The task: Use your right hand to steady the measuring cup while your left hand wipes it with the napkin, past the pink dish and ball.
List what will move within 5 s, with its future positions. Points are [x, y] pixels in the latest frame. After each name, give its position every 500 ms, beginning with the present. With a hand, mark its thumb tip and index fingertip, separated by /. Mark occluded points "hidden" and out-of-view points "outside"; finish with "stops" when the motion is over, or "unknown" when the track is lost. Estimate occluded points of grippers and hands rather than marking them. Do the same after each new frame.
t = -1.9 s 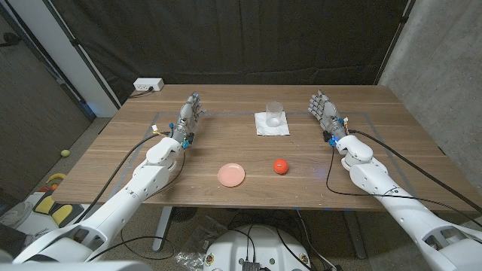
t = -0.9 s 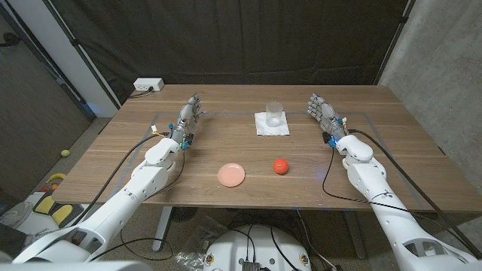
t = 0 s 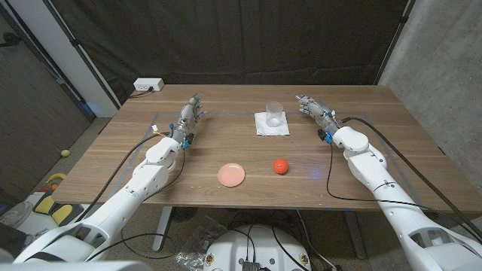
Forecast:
right robot hand: [301, 105]/[296, 96] [295, 107]/[288, 96] [286, 105]/[286, 94] [276, 103]/[284, 92] [271, 107]/[281, 93] [267, 112]/[277, 95] [264, 114]/[273, 96] [262, 116]/[271, 97] [264, 116]/[270, 100] [266, 112]/[271, 97] [267, 108]/[273, 93]

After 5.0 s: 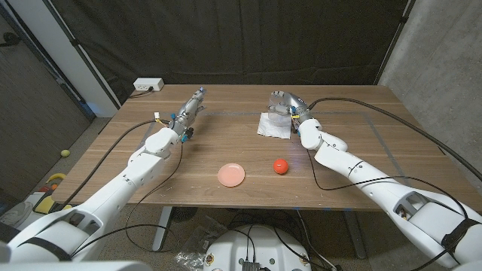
clear plastic measuring cup: [277, 107] [280, 100] [282, 95] [284, 91] [286, 89] stops
left robot hand: [205, 107]/[203, 89] [223, 92]/[216, 79] [237, 93]/[232, 77] [249, 98]/[248, 79] [255, 105]/[259, 85] [258, 112]/[266, 93] [261, 120]/[273, 101] [262, 126]/[276, 109] [262, 130]/[276, 114] [262, 132]/[273, 118] [262, 132]/[269, 122]
right robot hand: [267, 108]/[273, 93] [269, 99]/[273, 84] [271, 94]/[276, 78] [274, 90]/[280, 73] [276, 89]/[282, 71] stops

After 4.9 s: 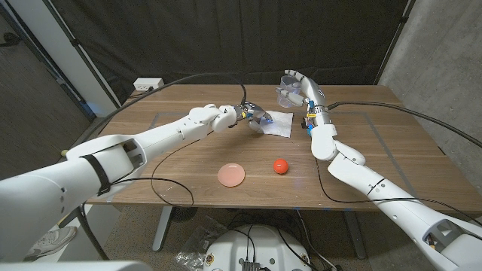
clear plastic measuring cup: [288, 91] [288, 91] [287, 90] [286, 90] [286, 91] [286, 92] [286, 94] [283, 93] [279, 93] [278, 92] [283, 89]
white paper napkin: [276, 123] [275, 123] [269, 120] [266, 108] [265, 97] [265, 86] [266, 76] [267, 70] [268, 72] [273, 74] [275, 78]
left robot hand: [262, 132]/[270, 121] [262, 130]/[266, 125] [259, 126]/[261, 124] [257, 117]/[259, 113] [256, 107]/[258, 103] [256, 98]/[258, 94] [257, 89]/[258, 85] [260, 84]/[261, 79] [264, 82]/[264, 78] [267, 84]/[270, 80] [270, 88]/[272, 84]

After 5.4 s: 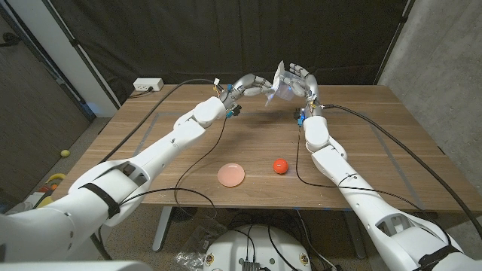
clear plastic measuring cup: [287, 86] [289, 82] [287, 84] [285, 88] [283, 89] [284, 88] [289, 84] [293, 82] [294, 84] [292, 90] [290, 97]
white paper napkin: [276, 82] [274, 88] [274, 86] [275, 81] [275, 77] [276, 76] [276, 80] [275, 87] [268, 94] [256, 102] [244, 106]
left robot hand: [272, 91]/[273, 88] [270, 94]/[271, 91] [270, 92]/[271, 90] [271, 87]/[273, 84] [271, 82]/[274, 79] [272, 82]/[275, 78] [274, 86]/[276, 82] [272, 92]/[274, 89] [264, 99]/[266, 96] [252, 105]/[255, 102] [239, 109]/[243, 107]
right robot hand: [282, 79]/[290, 65] [281, 72]/[292, 62] [280, 74]/[290, 63] [277, 79]/[286, 67] [278, 82]/[283, 68] [278, 80]/[286, 65] [282, 73]/[292, 59] [286, 71]/[296, 57] [284, 75]/[295, 60] [278, 81]/[288, 66] [277, 91]/[285, 75]

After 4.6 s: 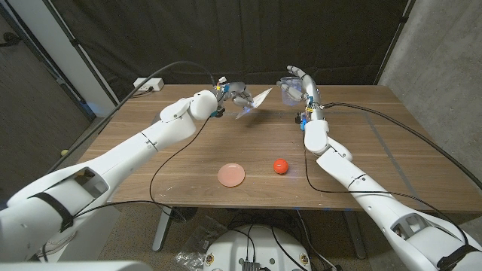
clear plastic measuring cup: [291, 91] [290, 99] [290, 105] [291, 112] [292, 119] stops
white paper napkin: [254, 103] [241, 106] [230, 111] [228, 113] [226, 115] [232, 122] stops
left robot hand: [249, 106]/[252, 103] [236, 110]/[240, 108] [226, 115]/[230, 113] [223, 117]/[228, 115] [220, 118]/[225, 116] [226, 121]/[229, 113] [235, 121]/[232, 104] [240, 110]/[236, 90] [243, 94]/[233, 75] [238, 83]/[226, 65] [233, 78]/[221, 61]
right robot hand: [277, 83]/[288, 67] [276, 93]/[285, 77] [277, 101]/[284, 85] [279, 107]/[286, 93] [280, 112]/[287, 100] [279, 114]/[289, 102] [276, 114]/[292, 100] [274, 106]/[289, 97] [277, 92]/[288, 86] [285, 79]/[293, 74] [290, 71]/[297, 67]

